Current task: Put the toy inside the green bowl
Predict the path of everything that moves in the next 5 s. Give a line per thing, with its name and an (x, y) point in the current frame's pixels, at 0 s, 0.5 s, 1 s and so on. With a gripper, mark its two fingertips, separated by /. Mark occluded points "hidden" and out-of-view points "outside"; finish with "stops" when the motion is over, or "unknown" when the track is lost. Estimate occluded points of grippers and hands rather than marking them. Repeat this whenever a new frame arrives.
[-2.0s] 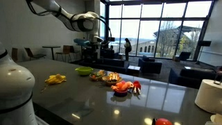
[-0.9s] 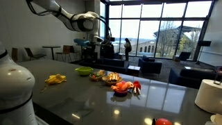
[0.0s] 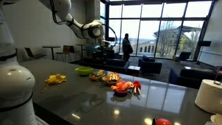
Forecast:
black robot gripper: (95, 66)/(104, 67) (101, 65)/(110, 66) (102, 65)/(110, 66) (102, 65)/(110, 66) (104, 66)/(113, 67) (110, 69)/(118, 71) (112, 73)/(120, 75) (112, 74)/(119, 75) (111, 74)/(118, 76) (112, 75)/(119, 77) (118, 77)/(125, 80)

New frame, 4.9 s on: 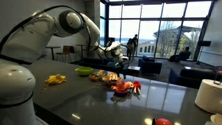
pink plush toy: (122, 86) (122, 86) (122, 86) (122, 86) (123, 86) (123, 85) (123, 84) (120, 80) (117, 75) (111, 73) (105, 72)
black robot gripper: (118, 77)/(125, 79) (119, 80)/(125, 83) (118, 82)/(123, 85) (118, 84)/(124, 88) (120, 85)/(123, 87) (120, 84)/(123, 85) (120, 81)/(122, 83) (118, 77)/(120, 79) (114, 73)/(117, 74) (108, 71)/(110, 72) (101, 70)/(104, 71)

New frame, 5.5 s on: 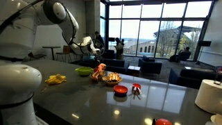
pink plush toy: (99, 71) (96, 69) (93, 68) (89, 67) (86, 65) (84, 64) (83, 64) (83, 64) (84, 67) (85, 70) (85, 70)
black robot gripper: (95, 69)/(97, 70) (92, 68)/(95, 69) (89, 67)/(91, 68) (85, 66)/(87, 67) (82, 65)/(85, 66) (80, 64)/(82, 65) (78, 64)/(81, 65) (79, 64)/(82, 65) (79, 65)/(84, 67) (79, 67)/(87, 68) (84, 66)/(91, 67)

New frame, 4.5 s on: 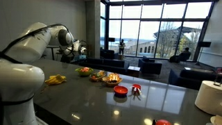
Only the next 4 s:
black robot gripper: (79, 67)/(87, 68) (84, 66)/(92, 67) (91, 66)/(99, 67) (91, 69)/(99, 70) (91, 73)/(98, 74) (90, 76)/(98, 78) (90, 79)/(98, 82) (88, 83)/(96, 86) (89, 84)/(97, 88)

